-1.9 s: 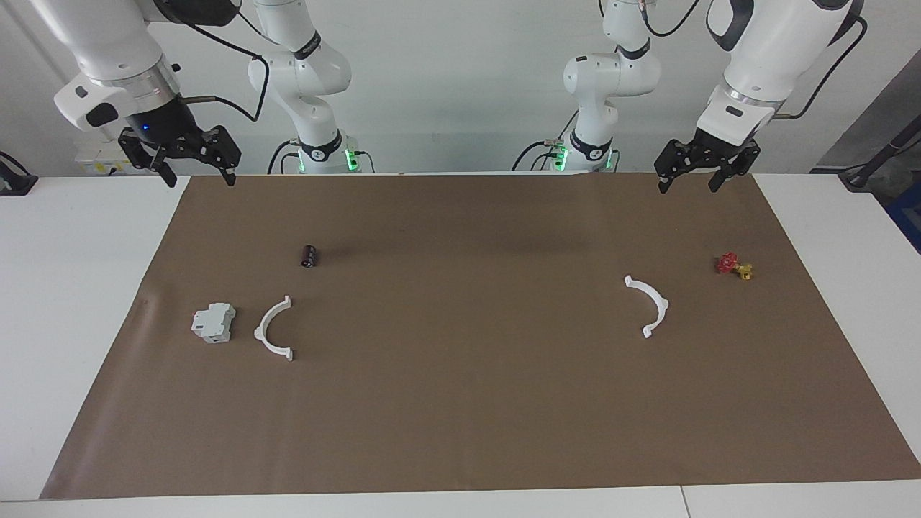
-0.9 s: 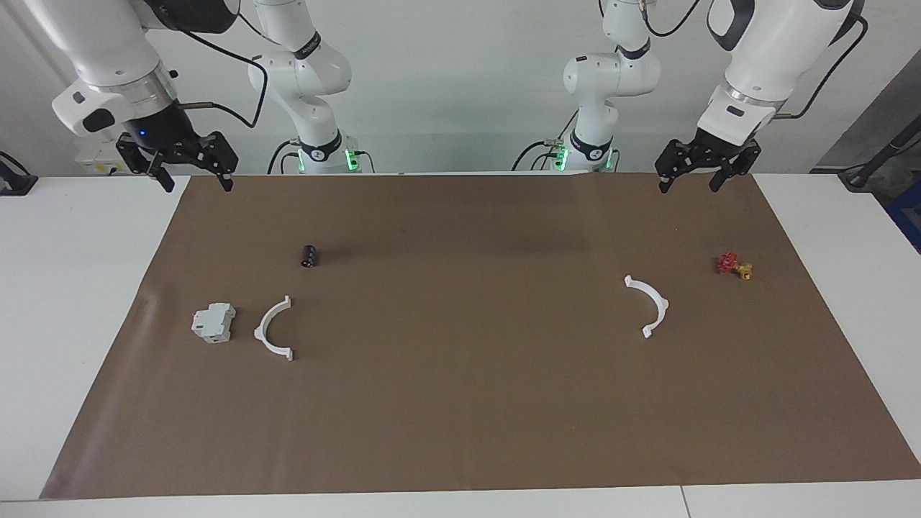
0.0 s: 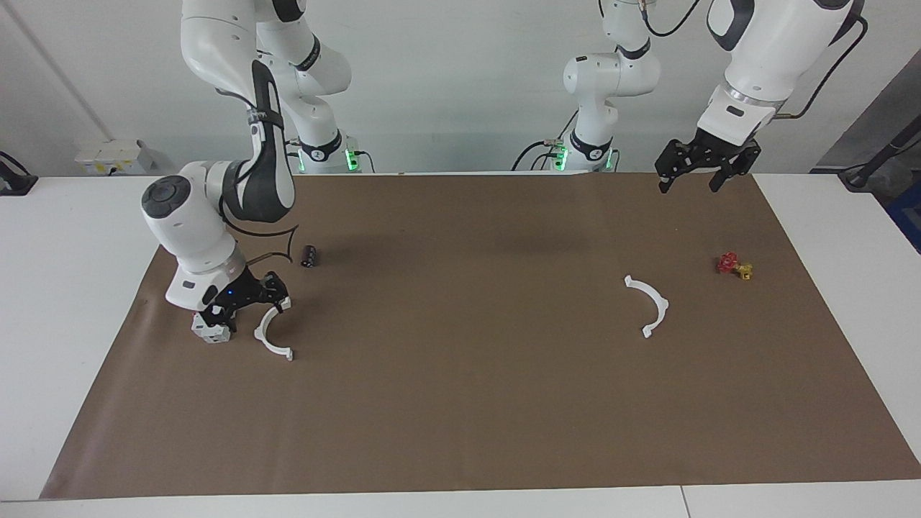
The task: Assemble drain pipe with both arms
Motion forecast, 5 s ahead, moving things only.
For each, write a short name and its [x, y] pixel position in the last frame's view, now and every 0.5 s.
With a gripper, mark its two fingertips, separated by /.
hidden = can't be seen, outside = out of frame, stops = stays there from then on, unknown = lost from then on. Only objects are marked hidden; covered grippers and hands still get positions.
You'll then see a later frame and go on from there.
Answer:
white half-ring pipe clamp: [273, 328] [273, 328] [273, 328] [337, 327] [393, 327] [439, 318] [453, 313] stops
robot's left gripper: [666, 189]/[713, 187] [666, 189]/[714, 187] [667, 189]/[714, 187] [667, 189]/[714, 187] [667, 189]/[714, 187] [667, 189]/[714, 187] [667, 189]/[714, 187] [667, 189]/[714, 187] [667, 189]/[714, 187] [664, 217]/[709, 214] [655, 274]/[694, 269]
robot's right gripper: [235, 328]/[278, 310] [245, 342]/[279, 326] [258, 342]/[267, 338] [290, 343]/[299, 339] [388, 338]/[397, 336] [425, 328]/[434, 326] [438, 322]/[446, 320] [437, 322]/[445, 320] [426, 323]/[453, 316] [343, 312]/[389, 310] [257, 283]/[304, 288]

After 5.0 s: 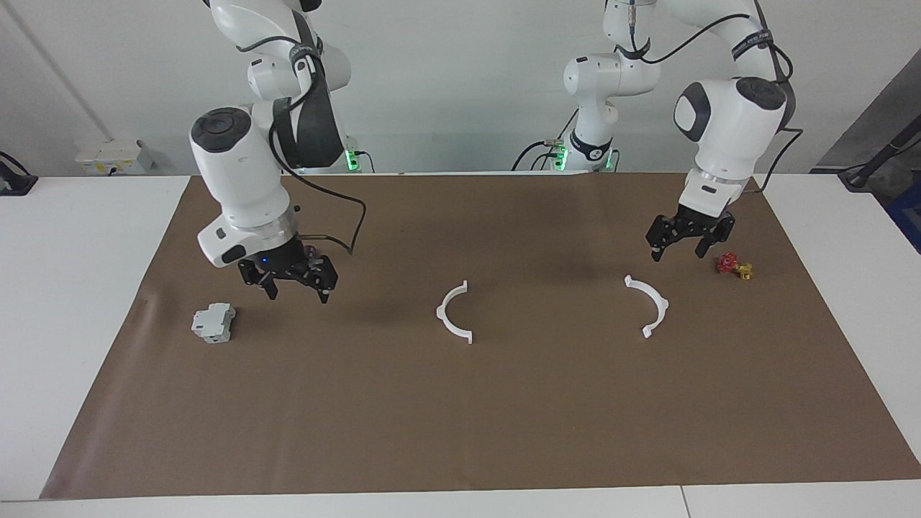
white half-ring pipe clamp: [649, 305] [649, 305] [649, 305] [649, 305] [638, 304] [623, 309] [564, 298] [533, 294] [505, 300] [504, 314] [495, 308]
robot's left gripper: [653, 279]/[692, 274] [646, 298]/[680, 291] [643, 296]/[676, 288] [644, 295]/[675, 288] [641, 299]/[647, 297] [632, 301]/[634, 301] [567, 292]/[569, 291] [535, 281]/[537, 280] [508, 296]/[510, 295] [506, 305]/[508, 303] [497, 298]/[499, 296]
robot's right gripper: [252, 279]/[300, 284] [181, 217]/[231, 222] [167, 188]/[222, 191] [169, 185]/[225, 187] [169, 177]/[224, 178] stops

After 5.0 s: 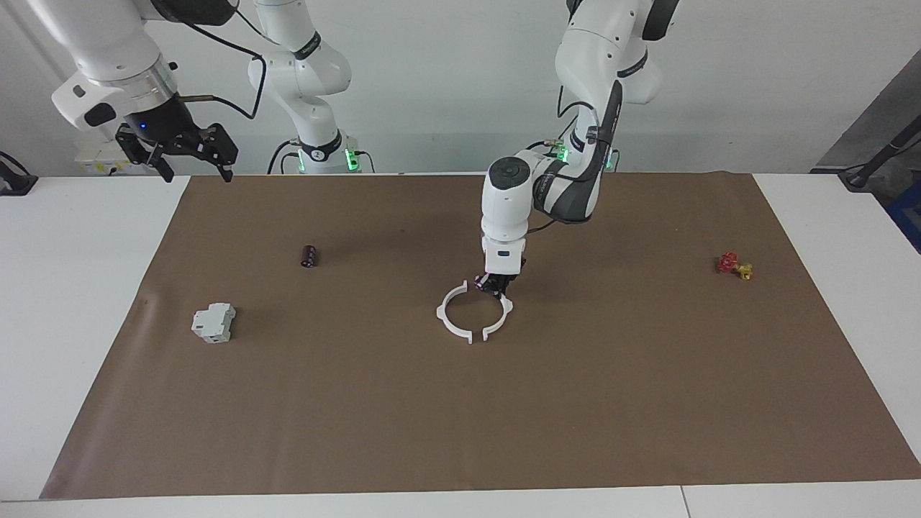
robot's left gripper: [498, 298]/[500, 297] [494, 298]/[496, 296] [490, 299]/[492, 297] [488, 298]/[490, 296] [489, 301]/[491, 300] [490, 302]/[492, 300] [489, 302]/[491, 300] [488, 301]/[490, 299] [488, 301]/[490, 299] [484, 303]/[494, 296] [475, 306]/[502, 287]

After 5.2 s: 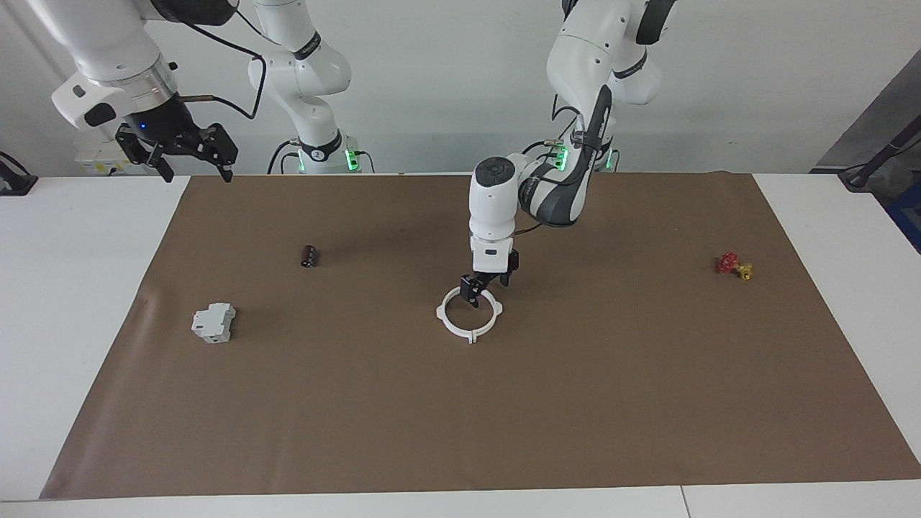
robot's left gripper: [475, 306]/[502, 287] [485, 301]/[513, 280] [569, 267]/[606, 248] [697, 225]/[742, 217] [701, 196]/[750, 193] [699, 201]/[745, 200] [673, 194]/[722, 193] [668, 191]/[716, 189] [681, 189]/[730, 185] stops

